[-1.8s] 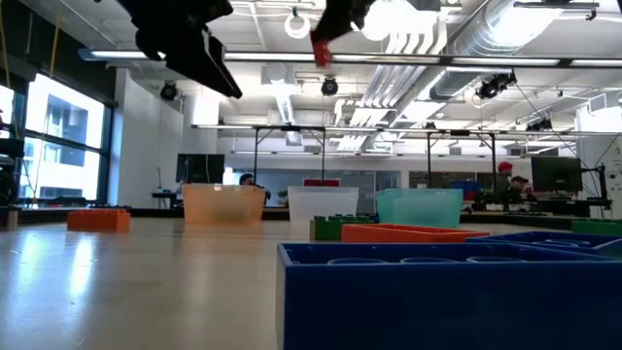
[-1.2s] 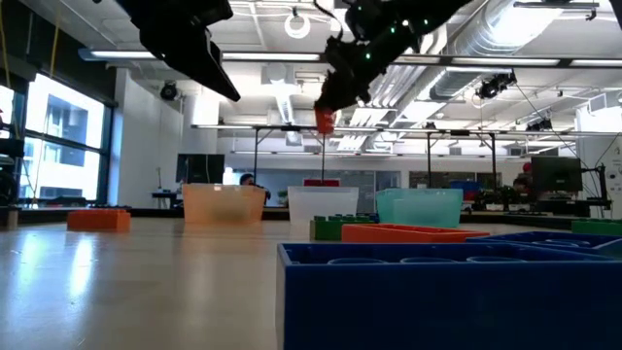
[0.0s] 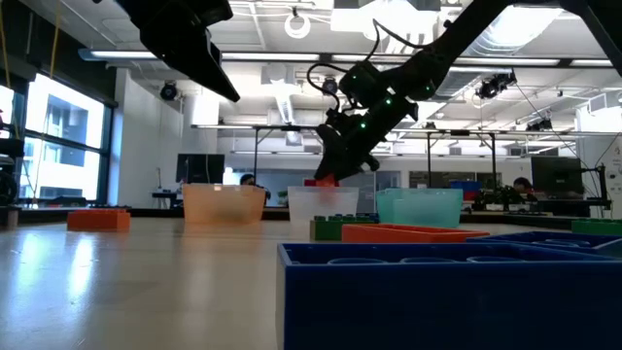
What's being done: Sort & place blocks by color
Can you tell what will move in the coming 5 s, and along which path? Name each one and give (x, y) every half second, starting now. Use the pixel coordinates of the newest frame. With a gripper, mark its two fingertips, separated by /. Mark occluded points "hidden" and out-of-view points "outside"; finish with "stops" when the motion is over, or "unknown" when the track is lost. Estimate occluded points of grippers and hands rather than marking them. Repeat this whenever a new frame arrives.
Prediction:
blue block: (552, 249) (552, 249) (552, 249) (552, 249) (552, 249) (552, 249) (552, 249) (552, 249) (545, 249) (541, 242) (557, 187)
robot's right gripper: (315, 179)/(324, 182) (315, 166)/(327, 171) (322, 99)/(328, 111) (361, 31)/(350, 58) outside outside (595, 24)/(455, 78) outside/(492, 207) outside/(503, 274) (611, 317)/(531, 301) outside/(605, 233)

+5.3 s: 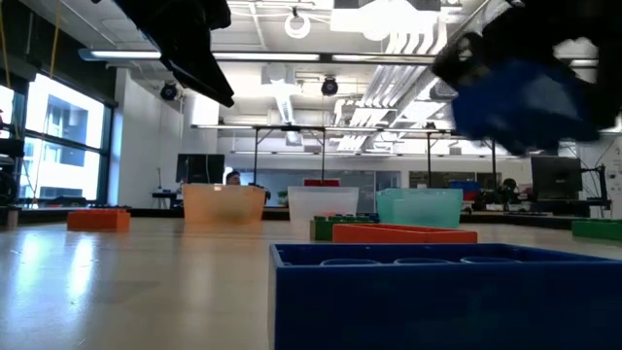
blue block: (525, 107) (371, 35) (374, 71) (394, 113) (403, 164) (416, 194) hidden hidden hidden hidden hidden
robot's left gripper: (232, 104)/(232, 98) (232, 104)/(232, 98) (233, 104)/(232, 99) (233, 104)/(232, 99) (233, 104)/(232, 98) (233, 104)/(232, 98) (233, 104)/(232, 98) (233, 104)/(231, 100) (193, 120)/(168, 116) (103, 119)/(27, 104) (41, 160)/outside
robot's right gripper: (577, 129)/(526, 144) (386, 52)/(381, 56) (381, 82)/(385, 81) (401, 118)/(407, 118) (408, 169)/(414, 168) (417, 195)/(423, 193) (419, 199)/(427, 197) (415, 184)/(427, 183) (399, 126)/(411, 130) (394, 113)/(407, 119) (393, 113)/(406, 118)

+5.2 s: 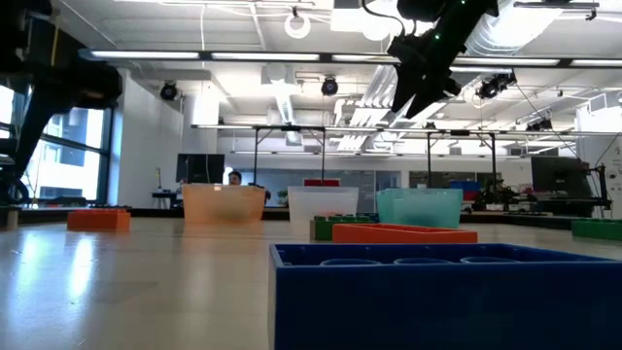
red block: hidden hidden hidden hidden hidden (246, 112) (274, 66) (287, 25) (239, 5) (244, 3) (249, 1)
robot's left gripper: (25, 190)/outside (14, 230)/outside outside (17, 243)/outside (175, 159)/(161, 165) (255, 125)/(250, 131) (307, 71)/(306, 79) (293, 38)/(284, 34) (255, 31)/(239, 11) (255, 28)/(239, 8) (266, 4)/outside
robot's right gripper: (394, 113)/(406, 118) (392, 111)/(404, 118) (389, 107)/(400, 115) (386, 103)/(397, 111) (364, 61)/(370, 80) (339, 4)/(344, 34) (335, 6)/(344, 36) (340, 3)/(331, 20) outside/(300, 8) outside outside

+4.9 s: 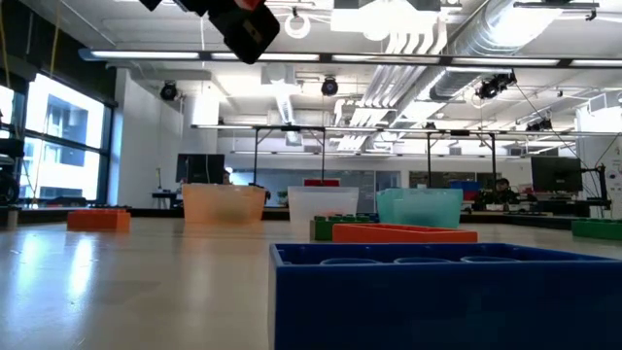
red block: (249, 1) hidden (257, 1) (271, 20) (290, 64) (309, 112) (312, 156) (321, 174) (330, 194) (333, 204) (333, 206)
robot's left gripper: (264, 7)/outside outside outside (282, 58)/(262, 27) (252, 108)/(245, 106) (222, 119)/(217, 125) stops
robot's right gripper: outside outside outside outside (288, 66)/(286, 66) (307, 108)/(309, 108) (309, 151)/(313, 151) (318, 172)/(322, 172) (323, 180)/(331, 180) (327, 165)/(335, 165) (348, 147)/(351, 147)

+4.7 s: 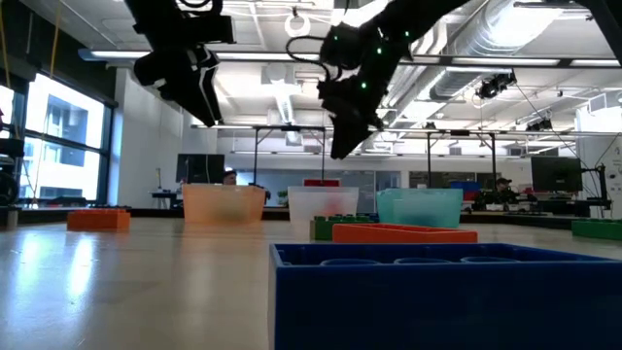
robot's left gripper: (219, 118)/(213, 125) (220, 117)/(214, 125) (221, 117)/(215, 124) (223, 116)/(217, 123) (230, 112)/(226, 119) (230, 112)/(226, 119) (230, 112)/(226, 119) (230, 112)/(226, 119) (230, 112)/(227, 118) (230, 112)/(228, 118) (251, 104)/(257, 95)
robot's right gripper: (333, 157)/(339, 157) (364, 135)/(367, 136) (433, 104)/(433, 107) (516, 84)/(505, 88) outside/(567, 82) outside outside outside outside outside (504, 176)/(485, 172)

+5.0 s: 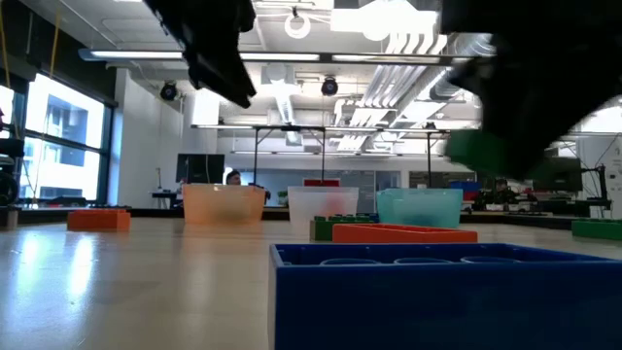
green block: (494, 156) (366, 100) (337, 80) (314, 57) (304, 52) (304, 55) (302, 54) (277, 98) (251, 129) (238, 155) (240, 178)
robot's left gripper: (251, 104)/(257, 95) (285, 71)/(294, 45) (295, 55)/(306, 25) (296, 62)/(306, 36) (297, 68)/(307, 45) (301, 61)/(306, 48) (301, 60)/(304, 53) (272, 96)/(276, 94) (229, 128)/(233, 129) (232, 146)/(236, 146) (232, 173)/(236, 173)
robot's right gripper: (504, 176)/(485, 172) (369, 116)/(366, 110) (338, 93)/(338, 85) (316, 76)/(318, 68) (304, 66)/(307, 60) (303, 69)/(306, 62) (302, 70)/(308, 59) (308, 69)/(319, 54) (306, 49)/(318, 36) (310, 46)/(324, 36) (309, 46)/(324, 37)

